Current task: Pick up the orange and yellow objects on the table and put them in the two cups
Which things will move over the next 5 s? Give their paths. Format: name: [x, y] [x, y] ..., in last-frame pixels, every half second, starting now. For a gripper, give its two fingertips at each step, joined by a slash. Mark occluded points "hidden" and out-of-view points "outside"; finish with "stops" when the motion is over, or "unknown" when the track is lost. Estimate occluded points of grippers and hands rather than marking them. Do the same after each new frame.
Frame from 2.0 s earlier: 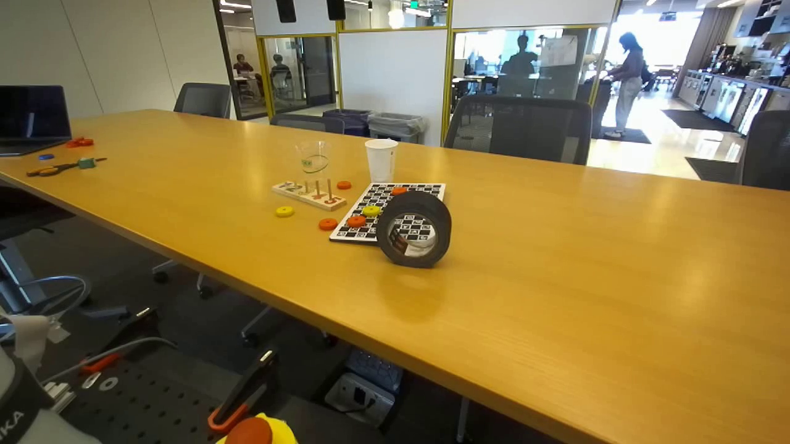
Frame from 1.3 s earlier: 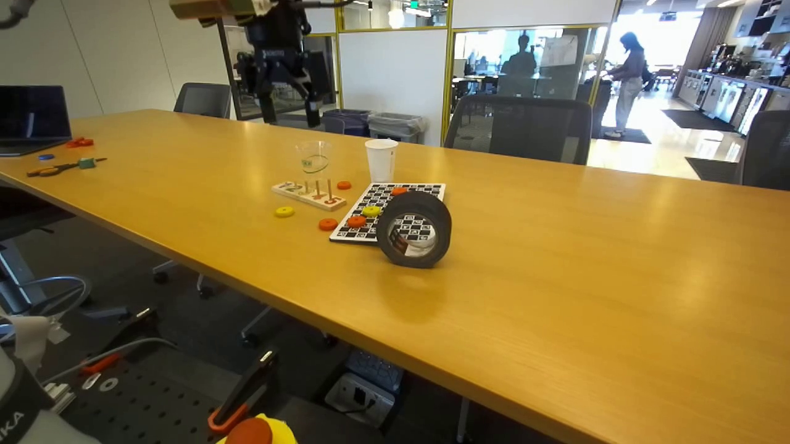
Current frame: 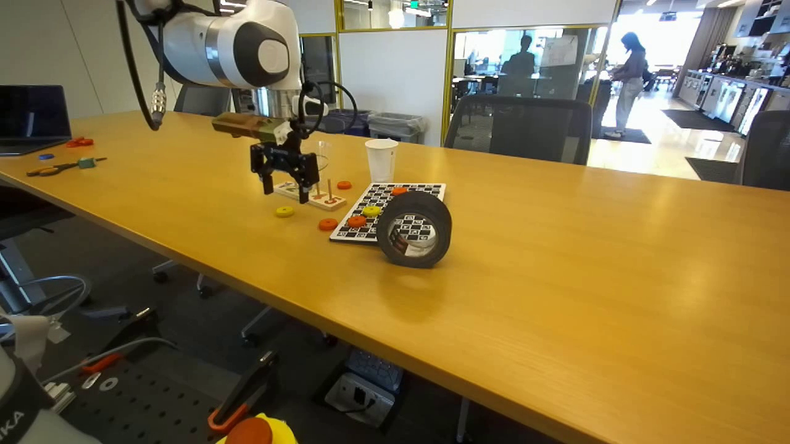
yellow ring: [284, 211] [284, 211] [284, 211] [284, 211] [284, 211] [285, 186] [291, 139] [309, 131] [318, 138] [319, 155] [321, 180]
gripper: [304, 202]/[271, 194] [301, 209]/[270, 200] [303, 214]/[272, 206] [301, 214]/[270, 206] [294, 214]/[280, 210] [298, 198]/[285, 197] [300, 132]/[286, 133] [321, 130]/[307, 130] [329, 142]/[316, 141] [324, 140]/[310, 139] [329, 135]/[302, 134]

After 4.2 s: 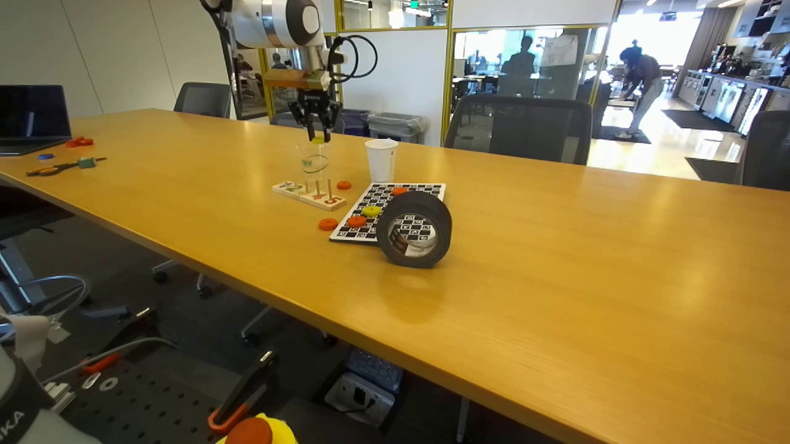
yellow ring: [318, 139] [320, 165] [321, 184] stops
gripper: [328, 141]/[314, 140] [324, 139]/[307, 138] [331, 131]/[301, 128] [338, 126]/[315, 119] [346, 133]/[334, 123] [347, 151]/[347, 140] [345, 160]/[352, 148] [343, 169]/[349, 159] [343, 179]/[348, 169] [342, 184]/[347, 175] [345, 188]/[350, 178]

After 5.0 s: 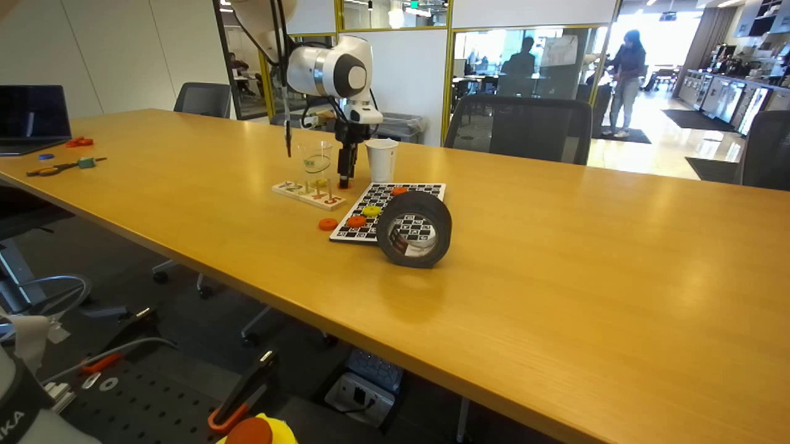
orange ring: [343, 185] [344, 184] [344, 184] [345, 163] [345, 142] [353, 129] [370, 133] [377, 138] hidden hidden hidden
gripper: [345, 188]/[350, 178] [346, 190]/[351, 180] [349, 188]/[351, 183] [352, 182]/[352, 178] [351, 146]/[350, 142] [361, 129]/[360, 126] [380, 135]/[379, 132] [385, 140]/[383, 137] [388, 138]/[385, 132] [395, 123]/[380, 120] [412, 143]/[384, 142]

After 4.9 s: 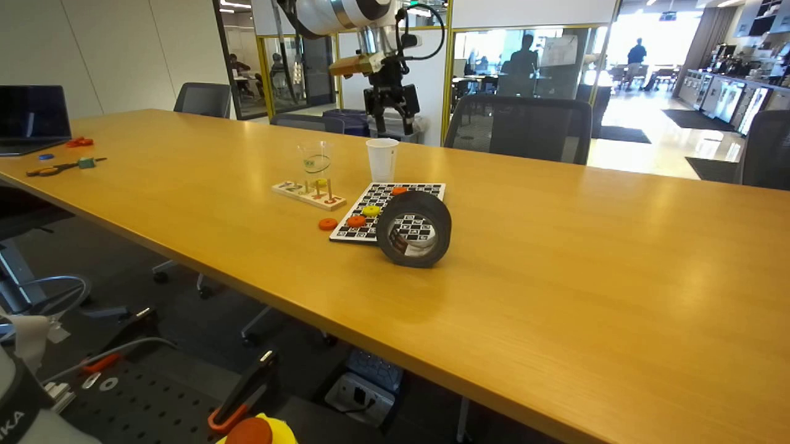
orange ring: [400, 191] [400, 191] [400, 191] [400, 191] [400, 191] [400, 191] [403, 188] [396, 169] [385, 145] [380, 136] [380, 138]
gripper: [409, 135]/[384, 134] [412, 163]/[378, 164] [411, 185]/[376, 186] [417, 188]/[383, 188] [420, 189]/[386, 190] [417, 192]/[391, 192] [413, 192]/[399, 192] [406, 168]/[393, 168] [394, 142]/[381, 143] [390, 133]/[377, 134] [390, 136]/[377, 137]

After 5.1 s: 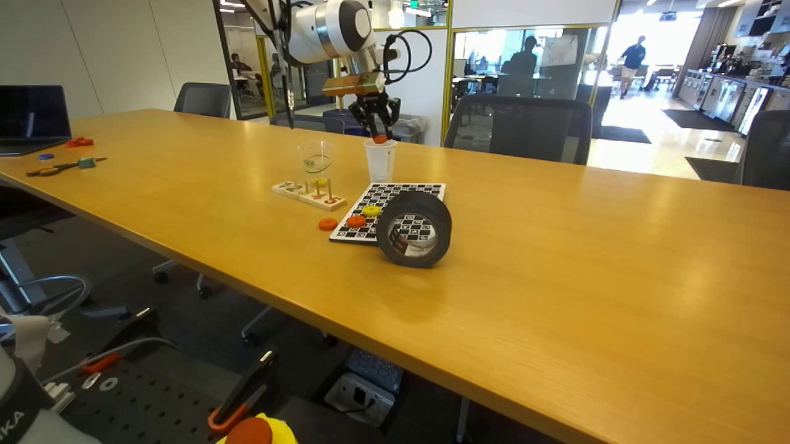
gripper: [390, 138]/[377, 139] [398, 133]/[372, 134] [389, 133]/[358, 134] [381, 172]/[348, 169] [385, 197]/[352, 193] [386, 213]/[354, 208] [389, 215]/[357, 210] [392, 213]/[360, 208] [391, 212]/[359, 206] [387, 214]/[356, 208] [382, 215]/[361, 211]

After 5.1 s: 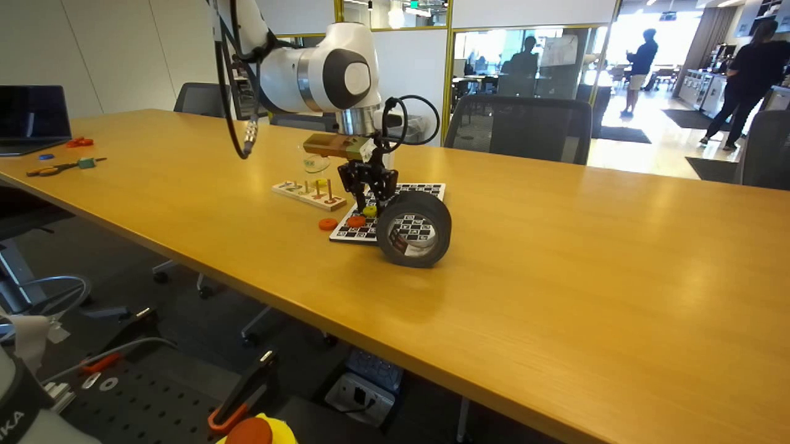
yellow ring: [372, 211] [370, 206] [351, 164] [327, 140] [321, 138] [317, 142] [317, 165] [316, 181] stops
gripper: [381, 215]/[363, 211] [379, 210]/[365, 207] [360, 166]/[346, 165] [335, 140]/[322, 140] [330, 140]/[316, 139] [327, 144]/[314, 143] [333, 142]/[308, 141] [352, 145]/[320, 144] [360, 172]/[326, 169] [355, 202]/[329, 192] [349, 221]/[337, 205]

